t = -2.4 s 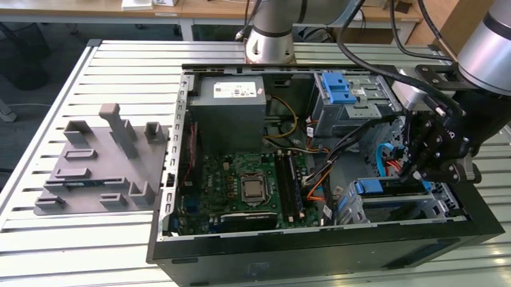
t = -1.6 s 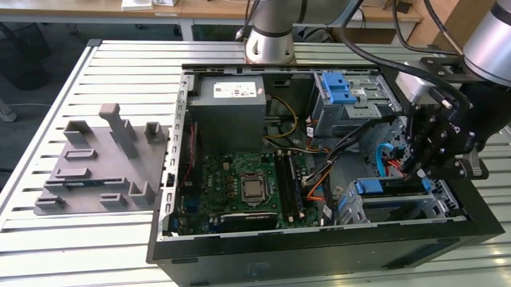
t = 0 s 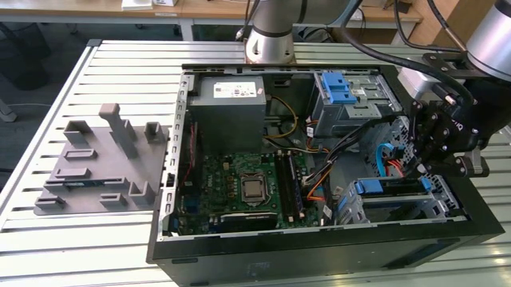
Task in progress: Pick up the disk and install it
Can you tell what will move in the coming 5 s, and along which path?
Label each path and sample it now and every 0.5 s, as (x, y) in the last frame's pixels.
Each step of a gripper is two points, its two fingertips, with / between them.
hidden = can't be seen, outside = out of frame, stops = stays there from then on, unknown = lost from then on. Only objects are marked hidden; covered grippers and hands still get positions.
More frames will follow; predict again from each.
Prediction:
gripper: (413, 173)/(414, 173) (413, 173)/(413, 173) (414, 172)/(414, 172) (411, 170)/(411, 171) (405, 169)/(405, 170) (407, 165)/(407, 165) (402, 164)/(402, 165) (404, 160)/(405, 160) (404, 154)/(404, 154) (402, 150)/(402, 151) (402, 148)/(403, 148)

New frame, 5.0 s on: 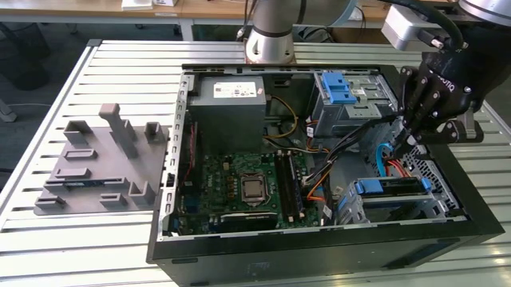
gripper: (402, 148)/(403, 148) (396, 136)/(399, 141) (396, 136)/(398, 140) (396, 136)/(398, 140) (396, 136)/(399, 141) (395, 134)/(400, 142) (394, 133)/(400, 143) (394, 132)/(401, 145) (395, 133)/(400, 143) stops

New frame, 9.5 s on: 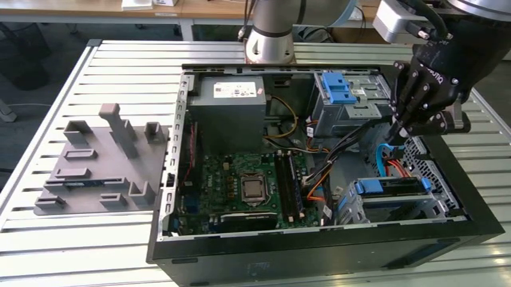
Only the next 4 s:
gripper: (395, 141)/(395, 141) (396, 142)/(396, 142) (397, 142)/(397, 143) (396, 142)/(398, 144) (397, 141)/(399, 145) (396, 141)/(400, 149) (395, 142)/(400, 151) stops

